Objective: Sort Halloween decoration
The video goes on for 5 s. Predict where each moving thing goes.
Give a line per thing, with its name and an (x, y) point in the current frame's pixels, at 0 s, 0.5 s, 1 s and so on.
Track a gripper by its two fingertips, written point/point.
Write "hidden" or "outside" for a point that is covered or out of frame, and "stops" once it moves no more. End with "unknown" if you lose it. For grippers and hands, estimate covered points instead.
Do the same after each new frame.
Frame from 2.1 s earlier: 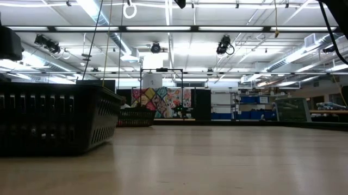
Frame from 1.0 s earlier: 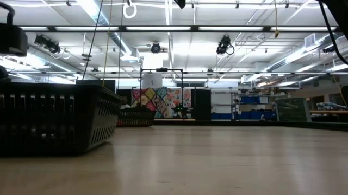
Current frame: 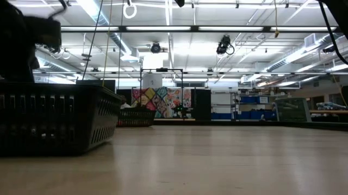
robot's left gripper: (35, 96)/(34, 95) (49, 107)/(48, 104) outside outside outside outside outside outside outside outside outside

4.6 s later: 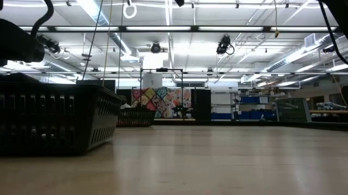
robot's left gripper: outside outside outside outside outside outside outside outside (17, 83)/(17, 83) (59, 101)/(59, 101) (66, 116)/(65, 115)

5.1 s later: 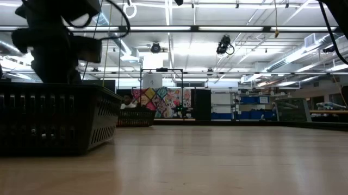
robot's left gripper: (68, 110)/(66, 108) outside outside outside outside outside outside outside outside (43, 86)/(45, 82) (75, 104)/(77, 101)

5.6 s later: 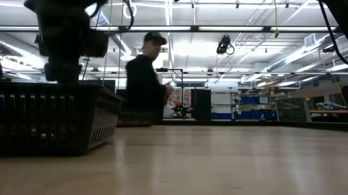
robot's left gripper: (73, 98)/(75, 90) outside outside outside outside outside outside outside outside outside outside
robot's right gripper: outside outside outside outside outside outside (154, 4)/(155, 6) stops

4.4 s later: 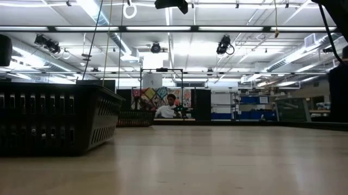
robot's right gripper: (155, 5)/(156, 7) (155, 4)/(156, 7) (154, 3)/(155, 5) outside outside stops

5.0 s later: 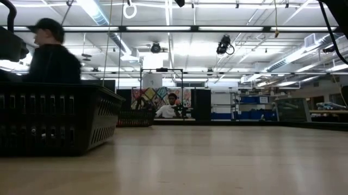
robot's left gripper: outside outside outside outside (43, 81)/(41, 79) (69, 110)/(68, 109) (86, 96)/(86, 88) (112, 58)/(115, 49) (102, 48)/(105, 39) (89, 48)/(91, 40) (87, 48)/(89, 40)
robot's right gripper: outside outside outside outside outside outside outside (156, 6)/(156, 6) (180, 28)/(180, 29) (212, 48)/(212, 48) (245, 40)/(245, 40)

